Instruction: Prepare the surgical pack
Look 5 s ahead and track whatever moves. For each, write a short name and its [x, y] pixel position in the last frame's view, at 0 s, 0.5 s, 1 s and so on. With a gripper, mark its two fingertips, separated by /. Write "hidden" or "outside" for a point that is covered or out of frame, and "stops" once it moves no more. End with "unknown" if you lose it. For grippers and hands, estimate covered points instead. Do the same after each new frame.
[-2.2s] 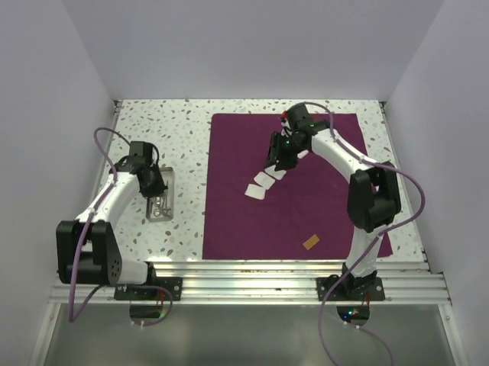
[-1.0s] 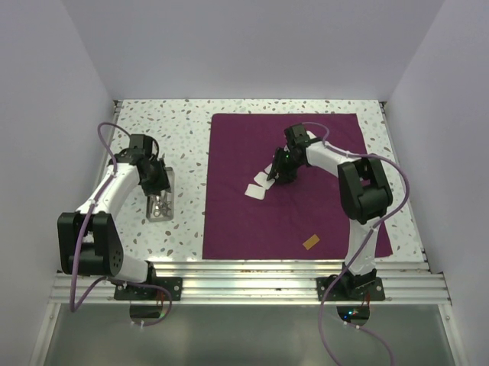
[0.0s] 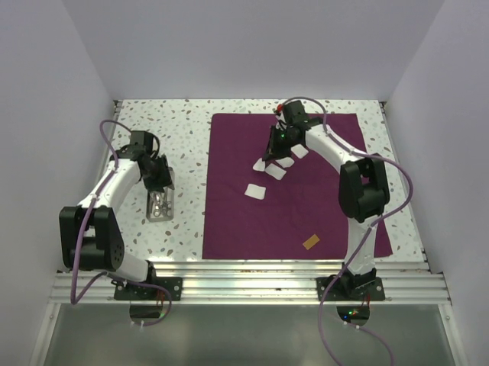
white gauze pad: [255, 191] [255, 191] [255, 191] [255, 191] [255, 191] [255, 191] [255, 191] [255, 191] [255, 191] [260, 180] [265, 166]
white gauze pad: [260, 165] [270, 165] [272, 168] [274, 171] [274, 171] [275, 171] hidden hidden [275, 171] stops
robot's right gripper: [264, 160]/[264, 160] [275, 161]/[275, 161] [277, 166]/[277, 166] [282, 170]/[282, 170] [283, 173]/[283, 173] [282, 166]/[289, 169] [267, 180]/[276, 181] [260, 189]/[269, 190] [258, 189]/[265, 189] [257, 169]/[257, 169] [273, 154]/[273, 154]

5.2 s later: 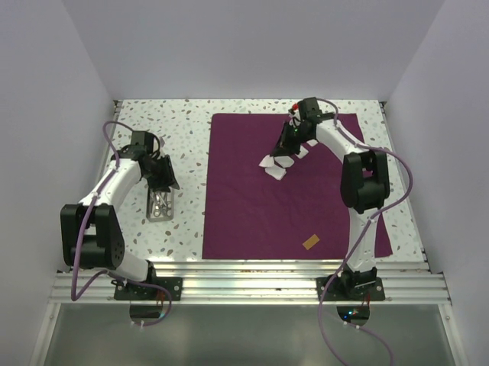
white gauze pad: [267, 161] [270, 166] [271, 168] [273, 169] [274, 170] [274, 170] [274, 170] [274, 170] [274, 170] [269, 169] [263, 185]
white gauze pad: [275, 171] [275, 171] [275, 171] [275, 171] [275, 171] [275, 171] [275, 171] [275, 171] [275, 171] [269, 170] [263, 185]
white gauze pad: [275, 172] [275, 172] [275, 172] [275, 172] [275, 172] [275, 172] [275, 172] [275, 172] [275, 171] [270, 170] [264, 186]
robot's left gripper: [171, 190]/[178, 187] [171, 190]/[179, 187] [172, 189]/[179, 186] [172, 189]/[179, 186] [172, 188]/[179, 185] [172, 188]/[180, 185] [173, 188]/[180, 185] [173, 188]/[180, 185] [173, 188]/[180, 185] [176, 187]/[185, 183] [211, 175]/[220, 177]
robot's right gripper: [272, 156]/[272, 156] [275, 161]/[275, 161] [278, 165]/[278, 165] [280, 167]/[280, 167] [278, 167]/[288, 172] [279, 169]/[290, 176] [276, 168]/[285, 174] [276, 172]/[284, 178] [276, 171]/[281, 176] [278, 170]/[278, 170] [262, 184]/[262, 184]

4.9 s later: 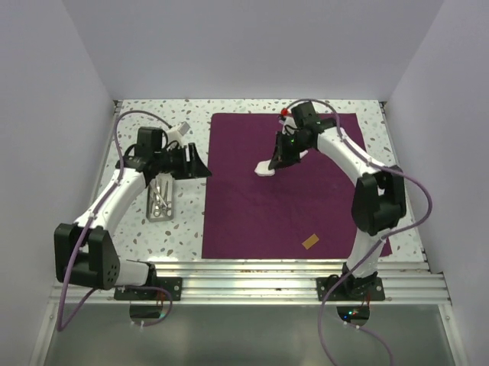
white gauze pad: [264, 168] [259, 225] [255, 230] [249, 222] [200, 185] [158, 188] [162, 183] [147, 188] stops
white gauze pad: [264, 169] [259, 226] [255, 230] [249, 222] [200, 185] [158, 188] [162, 183] [147, 188] stops
white gauze pad: [265, 169] [260, 226] [256, 230] [249, 222] [200, 185] [158, 188] [162, 183] [147, 188] stops
metal instrument tray: [160, 194] [160, 194] [160, 194] [160, 194] [160, 194] [160, 194] [160, 194] [152, 199] stops
robot's left gripper: [201, 175]/[211, 174] [239, 199]/[240, 207] [256, 213]/[254, 224] [255, 225]/[254, 227] [209, 188]/[209, 188] [158, 186]/[158, 186] [164, 183]/[167, 182] [145, 186]/[167, 176] [145, 186]/[165, 174] [171, 171]/[181, 166] [181, 168]/[191, 163]
robot's right gripper: [270, 169]/[270, 169] [265, 224]/[265, 224] [261, 227]/[261, 227] [258, 222]/[258, 222] [264, 195]/[284, 192] [263, 194]/[283, 193] [259, 190]/[278, 191] [269, 167]/[288, 173] [280, 159]/[298, 167] [288, 161]/[297, 166] [286, 157]/[292, 161]

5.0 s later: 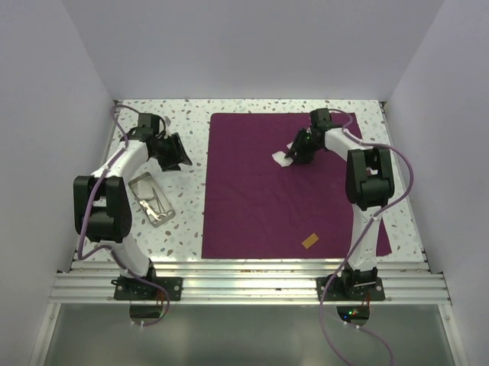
white gauze pad: [283, 159] [281, 158] [286, 144] [290, 147] [291, 147] [294, 148] [295, 143] [294, 144] [296, 149] stops
robot's right gripper: [286, 158]/[293, 162] [289, 155]/[289, 155] [291, 139]/[291, 139] [298, 147]/[298, 148] [298, 145]/[298, 145] [300, 147]/[300, 147] [300, 138]/[300, 138] [301, 140]/[301, 140] [302, 152]/[302, 152] [304, 148]/[307, 151] [302, 147]/[310, 152]

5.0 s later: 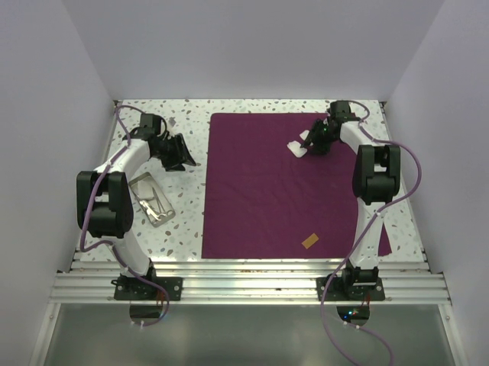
white gauze pad: [296, 149] [296, 149] [295, 147] [295, 146] [295, 136] [296, 128] [298, 132] [300, 132] [302, 129] [303, 133] [305, 135]
white gauze pad: [297, 149] [297, 149] [296, 148] [295, 147] [295, 137] [297, 129] [299, 134] [300, 133] [302, 130] [304, 134] [305, 135]
robot's right gripper: [302, 147]/[310, 152] [302, 149]/[308, 152] [301, 148]/[303, 148] [301, 145]/[301, 145] [301, 131]/[301, 131] [301, 126]/[301, 126] [306, 130]/[306, 130] [306, 127]/[306, 127] [306, 122]/[306, 122] [311, 131]/[311, 131] [312, 133]/[312, 133]

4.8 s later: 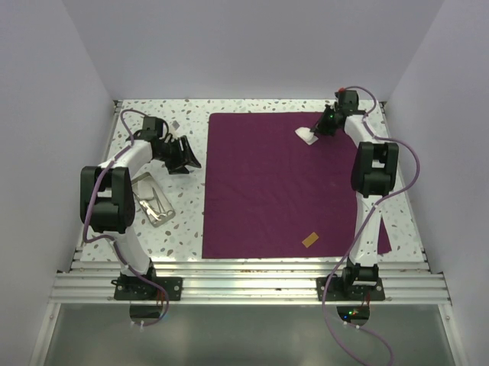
robot's left gripper: [190, 171]/[200, 166] [190, 171]/[200, 166] [190, 171]/[200, 166] [190, 171]/[201, 166] [191, 171]/[201, 166] [191, 171]/[201, 166] [191, 171]/[201, 166] [191, 171]/[202, 166] [197, 166]/[207, 159] [199, 166]/[209, 157] [220, 170]/[230, 156]
robot's right gripper: [312, 131]/[312, 131] [312, 134]/[313, 134] [312, 132]/[316, 135] [311, 134]/[320, 139] [311, 134]/[320, 140] [311, 134]/[317, 137] [312, 136]/[313, 137] [311, 131]/[311, 131] [309, 132]/[309, 132] [310, 125]/[310, 125] [306, 125]/[306, 125]

